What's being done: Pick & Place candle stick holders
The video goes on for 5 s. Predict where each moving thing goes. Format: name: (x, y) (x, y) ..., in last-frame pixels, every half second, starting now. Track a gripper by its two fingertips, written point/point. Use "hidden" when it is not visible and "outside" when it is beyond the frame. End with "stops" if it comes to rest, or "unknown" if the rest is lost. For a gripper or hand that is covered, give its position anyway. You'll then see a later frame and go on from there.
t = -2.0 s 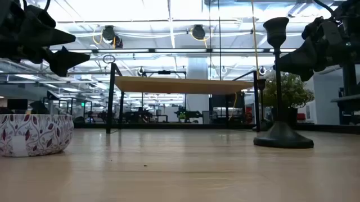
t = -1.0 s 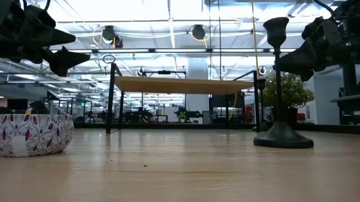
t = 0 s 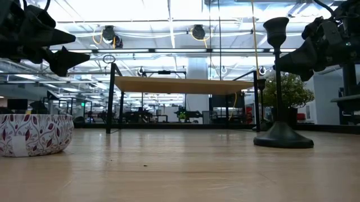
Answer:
robot's left gripper: (90, 57)/(74, 39) (90, 57)/(74, 39) (90, 57)/(75, 39) (91, 24)/outside (89, 35)/(88, 15) (63, 54)/(65, 43) (62, 54)/(65, 44) (57, 64)/(66, 61) (63, 69)/(74, 68) (43, 89)/(63, 85) (43, 101)/(72, 98)

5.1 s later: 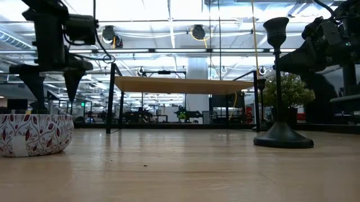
small white patterned candle holder: hidden hidden hidden hidden hidden hidden hidden hidden hidden (52, 96) (69, 45)
robot's left gripper: (41, 104)/(71, 102) (39, 111)/(70, 111) (34, 117)/(68, 119) (29, 125)/(64, 126) (29, 125)/(63, 127) (29, 126)/(63, 127) (26, 128)/(61, 131) (36, 132)/(66, 134) (37, 132)/(64, 133) (39, 100)/(64, 101) (61, 52)/(82, 46)

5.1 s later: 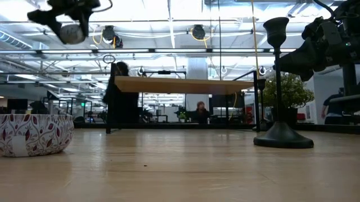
small white patterned candle holder: (72, 34) (101, 24) (125, 35) (136, 54) (135, 68) (136, 73) (137, 75) stops
robot's left gripper: (68, 44)/(88, 38) (99, 35)/(116, 26) (126, 42)/(141, 36) (134, 63)/(147, 61) (130, 75)/(143, 74) (132, 76)/(145, 76) (131, 81)/(145, 81) (129, 81)/(146, 82) (129, 82)/(146, 81) (128, 83)/(145, 81) (125, 64)/(142, 58)
robot's right gripper: (276, 70)/(275, 74) (276, 70)/(275, 74) (273, 55)/(273, 63) stops

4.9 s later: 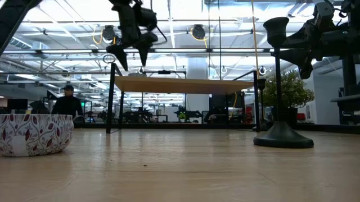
robot's left gripper: (126, 70)/(143, 65) (119, 31)/(134, 18) outside outside (146, 6)/outside (122, 29)/outside (102, 43)/(100, 15) (96, 47)/(93, 22) (90, 50)/(85, 26) stops
robot's right gripper: (273, 53)/(273, 60) (273, 53)/(273, 60) (273, 53)/(273, 60) (274, 50)/(273, 57) (283, 15)/(278, 24) outside/(268, 4) outside/(269, 1) outside/(293, 9) outside outside outside

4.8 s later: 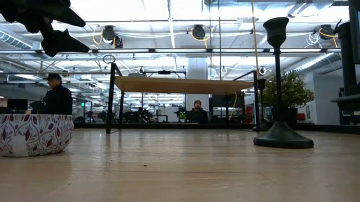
pink patterned candle holder: hidden hidden hidden hidden hidden hidden hidden hidden (329, 3) (264, 10) (229, 23)
robot's left gripper: (90, 50)/(85, 24) (90, 49)/(85, 24) (90, 50)/(85, 23) (90, 50)/(85, 23) (90, 50)/(85, 23) (90, 50)/(86, 22) (98, 30)/outside (102, 22)/outside (115, 5)/outside outside outside
robot's right gripper: outside outside outside outside outside outside outside outside (336, 15)/(336, 15) (261, 27)/(261, 27) (225, 43)/(225, 43)

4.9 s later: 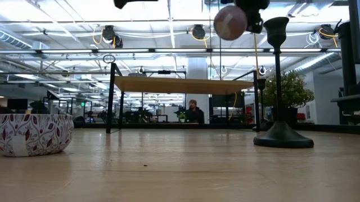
pink patterned candle holder: (230, 23) (223, 22) (215, 21) (208, 20) (209, 19) (206, 21) (207, 21) (207, 21) (206, 22) (254, 110) (264, 128)
robot's left gripper: outside (183, 16)/outside (195, 24)/outside (200, 31)/(209, 4) (206, 34)/(215, 6) (206, 43)/(217, 17) (207, 41)/(217, 17) (207, 40)/(216, 16) (205, 42)/(215, 23) (202, 38)/(207, 28) (197, 40)/(201, 33)
robot's right gripper: (232, 42)/(232, 42) (212, 40)/(212, 40) (211, 39)/(211, 39) (210, 38)/(210, 38) (209, 38)/(209, 38) (209, 42)/(209, 42) (208, 40)/(208, 40) (207, 40)/(207, 40) (212, 36)/(212, 38) (215, 39)/(215, 39) (240, 51)/(241, 51)

